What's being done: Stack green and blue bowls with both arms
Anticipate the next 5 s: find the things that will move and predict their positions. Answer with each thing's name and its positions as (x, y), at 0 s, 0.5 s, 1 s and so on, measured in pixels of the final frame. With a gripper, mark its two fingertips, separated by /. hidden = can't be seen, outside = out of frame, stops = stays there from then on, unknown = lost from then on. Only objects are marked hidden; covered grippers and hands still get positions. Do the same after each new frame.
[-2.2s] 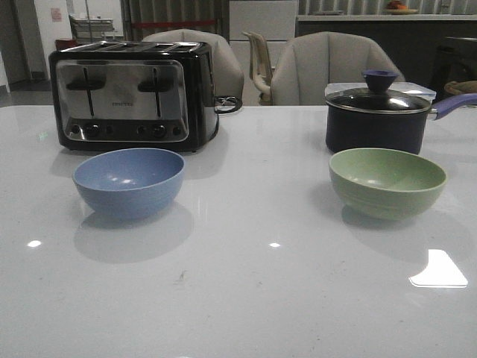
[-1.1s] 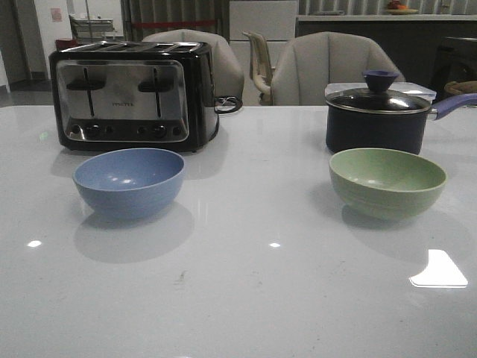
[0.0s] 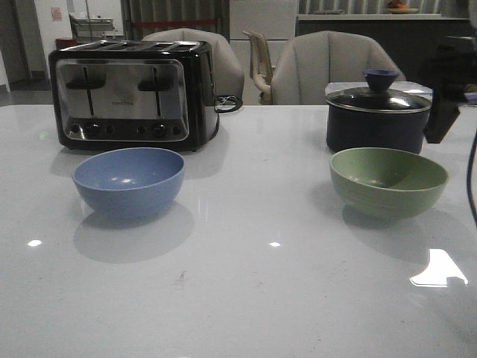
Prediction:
green bowl: (388, 183) (387, 183) (355, 140) (246, 207) (216, 238) stops
blue bowl: (129, 183) (129, 183) (129, 183) (129, 183) (129, 183) (129, 183) (129, 183) (129, 183) (130, 183) (144, 180) (173, 172)
robot's left gripper: outside outside outside outside outside outside outside (18, 122)/(66, 126) (78, 181)/(115, 186) (91, 170)/(100, 171) (86, 70)/(96, 71)
robot's right gripper: (438, 146)/outside (421, 191)/(446, 194) (394, 143)/(410, 144) (271, 211)/(286, 209) (251, 229)/(284, 224) (307, 99)/(349, 94) (425, 107)/(471, 96) stops

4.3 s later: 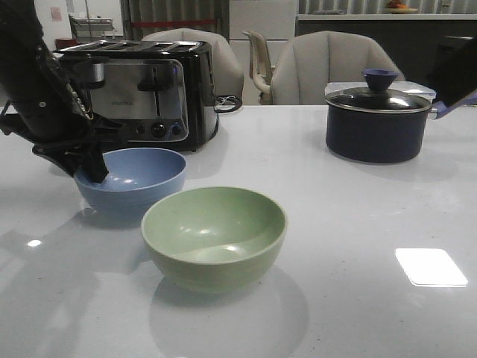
blue bowl: (131, 183) (160, 176) (188, 168) (213, 199) (210, 214) stops
robot's left gripper: (92, 186)/(105, 187) (71, 91)/(81, 91) (129, 127)/(140, 128) (171, 195)/(187, 197) (133, 102)/(174, 102) outside outside outside outside outside outside
robot's right gripper: (428, 106)/(474, 95) (428, 106)/(474, 95) (428, 106)/(474, 95) (428, 106)/(474, 95) (428, 106)/(474, 95) (428, 106)/(474, 95) (430, 109)/(476, 98) (455, 119)/(471, 114) stops

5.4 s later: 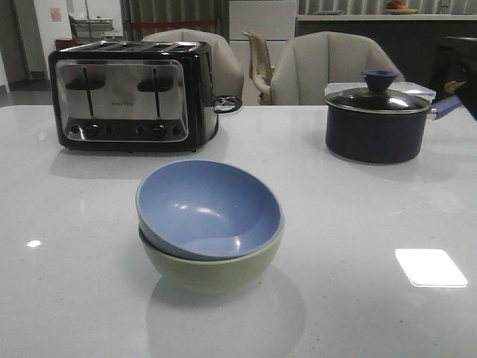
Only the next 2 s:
robot's right gripper: (455, 119)/(471, 115) (455, 119)/(471, 115) (455, 119)/(471, 115) outside outside

